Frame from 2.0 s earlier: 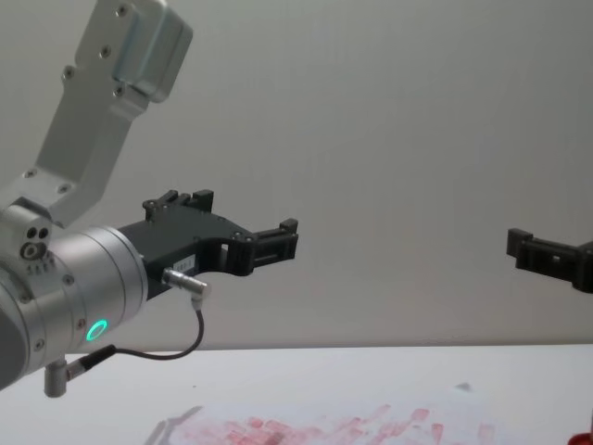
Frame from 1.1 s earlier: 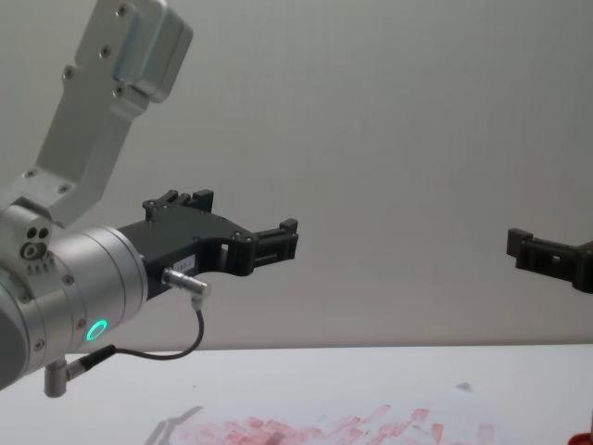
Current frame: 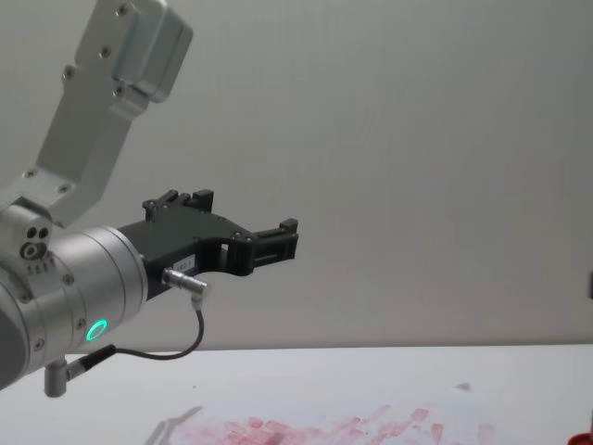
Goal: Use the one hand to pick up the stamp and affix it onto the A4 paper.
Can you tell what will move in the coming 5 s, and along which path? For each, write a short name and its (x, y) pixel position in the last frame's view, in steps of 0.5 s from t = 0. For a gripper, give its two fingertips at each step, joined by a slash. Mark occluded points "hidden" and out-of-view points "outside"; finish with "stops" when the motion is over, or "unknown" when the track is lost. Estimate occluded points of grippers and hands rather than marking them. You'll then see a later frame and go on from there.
wooden block stamp: (591, 430) (591, 430) (591, 430) (591, 430) (591, 430) (591, 430) (587, 426) (571, 405) (515, 377) (458, 415) (419, 440)
robot's right gripper: outside outside outside (589, 413)/outside (572, 422)/outside (584, 420)/outside (591, 419)/outside (567, 384)/(584, 378) (501, 342)/(516, 334) (437, 373)/(449, 364) outside/(417, 437)

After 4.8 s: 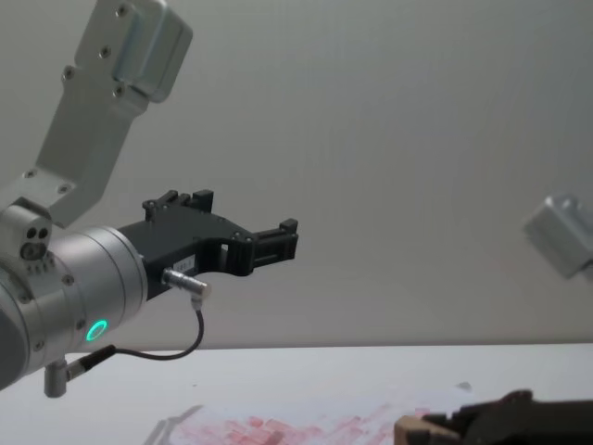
wooden block stamp: (424, 439) (410, 441) (412, 414) (437, 340) (495, 323) (565, 371) (582, 399) (587, 420) (589, 428) stops
robot's right gripper: (413, 425)/(424, 414) outside/(414, 443) (394, 408)/(404, 397) (414, 305)/(426, 295) (484, 295)/(497, 287) (567, 357)/(582, 350) outside outside (579, 431)/outside (572, 437)/outside (573, 438)/outside

